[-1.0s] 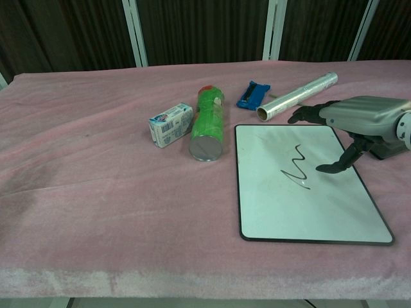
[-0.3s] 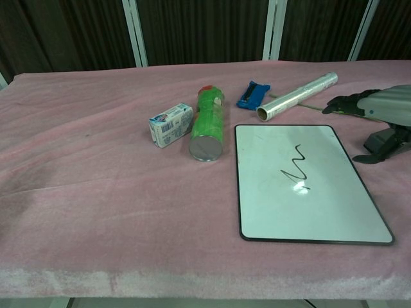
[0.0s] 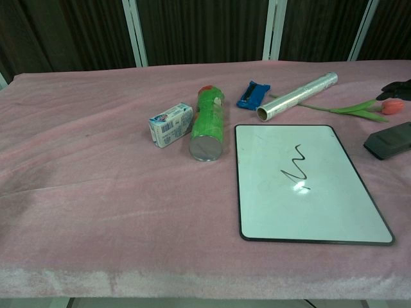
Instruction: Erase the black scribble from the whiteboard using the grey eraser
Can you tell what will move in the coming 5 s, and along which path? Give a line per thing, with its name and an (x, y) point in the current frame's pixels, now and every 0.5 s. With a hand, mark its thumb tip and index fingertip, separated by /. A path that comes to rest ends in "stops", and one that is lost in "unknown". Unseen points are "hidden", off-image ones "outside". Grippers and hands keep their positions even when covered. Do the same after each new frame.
grey eraser: (392, 140) (392, 140) (392, 141) (393, 141) (371, 128) (327, 120) (303, 138) (300, 157) (289, 183) (296, 195) (306, 164)
five-fingered robot hand: (407, 148)/(376, 99) (408, 148)/(387, 119) (394, 153)/(385, 132) (390, 151)/(386, 131) (364, 137)/(362, 118) (315, 130)/(315, 111) (292, 148)/(291, 129) (292, 171)/(286, 147) (282, 200)/(272, 173) (290, 213)/(278, 184) (297, 179)/(290, 153)

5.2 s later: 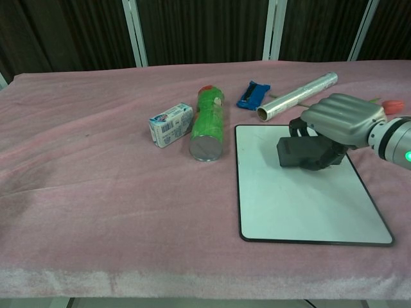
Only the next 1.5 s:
grey eraser: (310, 151) (367, 135) (400, 148) (399, 157)
five-fingered robot hand: (300, 165)/(295, 140) (357, 148)/(354, 123) (396, 160)/(386, 132) (401, 167)/(380, 137)

